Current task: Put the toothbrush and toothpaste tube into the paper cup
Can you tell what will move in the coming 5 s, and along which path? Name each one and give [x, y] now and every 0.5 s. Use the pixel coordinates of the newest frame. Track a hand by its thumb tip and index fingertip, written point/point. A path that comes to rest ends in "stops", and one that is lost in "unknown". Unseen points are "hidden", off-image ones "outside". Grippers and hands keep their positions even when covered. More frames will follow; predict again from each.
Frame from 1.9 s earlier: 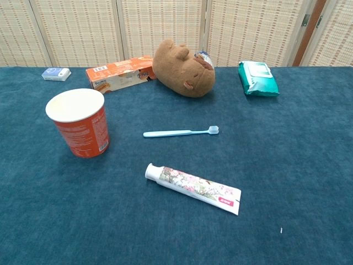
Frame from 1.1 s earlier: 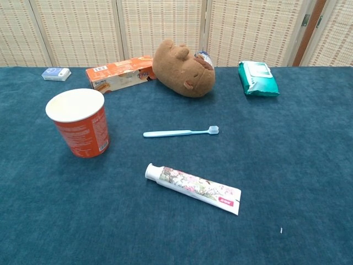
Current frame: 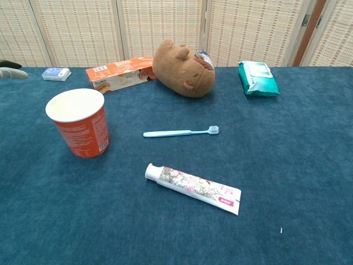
red paper cup: [79, 122] [79, 122] [79, 122] [79, 122] [80, 122] [84, 122] [87, 121] [88, 121] [93, 120] [99, 120] [102, 120]
left robot hand: [0, 135]/[26, 76] [19, 134]/[46, 72] [30, 137]/[58, 75] [43, 131]/[70, 72] [55, 133]/[79, 74] [70, 137]/[93, 78] [77, 143]/[101, 83] [67, 138]/[93, 80] [71, 132]/[94, 74] [83, 136]/[106, 77] [93, 141]/[116, 82]

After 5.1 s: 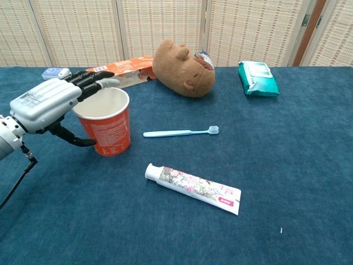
red paper cup: [103, 120] [103, 120] [110, 119] [120, 118] [124, 118] [125, 118] [125, 118] [125, 118] [125, 118] [125, 118] [128, 118]
left robot hand: [95, 142]/[119, 83] [75, 129]/[97, 71] [91, 131]/[110, 74] [106, 135]/[127, 76] [105, 135]/[125, 76] [84, 132]/[102, 69] [59, 128]/[73, 69] [65, 120]/[71, 79] [73, 117]/[76, 84] [86, 122]/[88, 91] [104, 130]/[103, 99]

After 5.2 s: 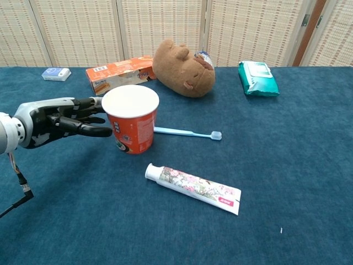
red paper cup: [131, 118] [141, 121] [153, 125] [161, 128] stops
left robot hand: [111, 132]/[109, 101] [119, 142]/[117, 109] [127, 154]/[128, 118] [114, 158]/[121, 115] [70, 150]/[85, 92] [0, 119]/[10, 56] outside outside outside outside outside
right robot hand: outside outside outside outside outside outside [320, 105]/[300, 70] [270, 125]/[254, 99] [236, 134]/[224, 110] [223, 137]/[210, 109] [214, 139]/[201, 109]

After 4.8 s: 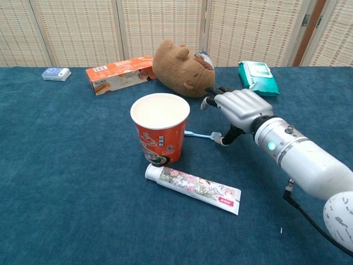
right robot hand: [216, 139]/[203, 109] [211, 139]/[199, 110] [207, 132]/[196, 103] [200, 139]/[192, 119] [188, 139]/[185, 124] [184, 135]/[182, 125] [185, 133]/[184, 125] [186, 135]/[186, 128] stops

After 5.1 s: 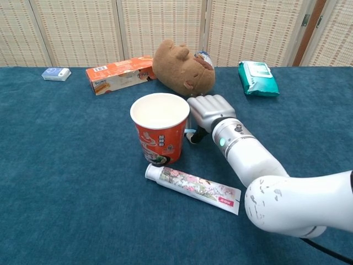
light blue toothbrush: [185, 131] [191, 120] [204, 100] [223, 71] [238, 67] [245, 77] [221, 88] [200, 95] [184, 102] [174, 109] [176, 113]
right robot hand: [188, 135]/[188, 128] [194, 124]/[194, 118] [208, 103]/[207, 96] [229, 75]/[228, 67] [246, 71]/[244, 63] [254, 79]/[250, 72] [228, 91]/[224, 83] [204, 98]/[201, 91] [189, 105]/[184, 96] [179, 104]/[166, 88] [190, 92]/[169, 66]

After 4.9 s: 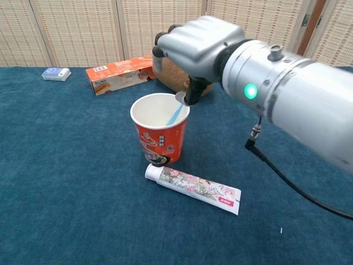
right robot hand: [178, 96]/[158, 71] [243, 102]/[218, 72] [302, 143]/[272, 111] [300, 177]/[272, 147] [285, 200]/[253, 174] [264, 198]/[224, 181] [247, 203]/[205, 193] [238, 199]/[197, 197] [237, 197]/[198, 199] [232, 205]/[194, 207] [231, 208]/[195, 209]

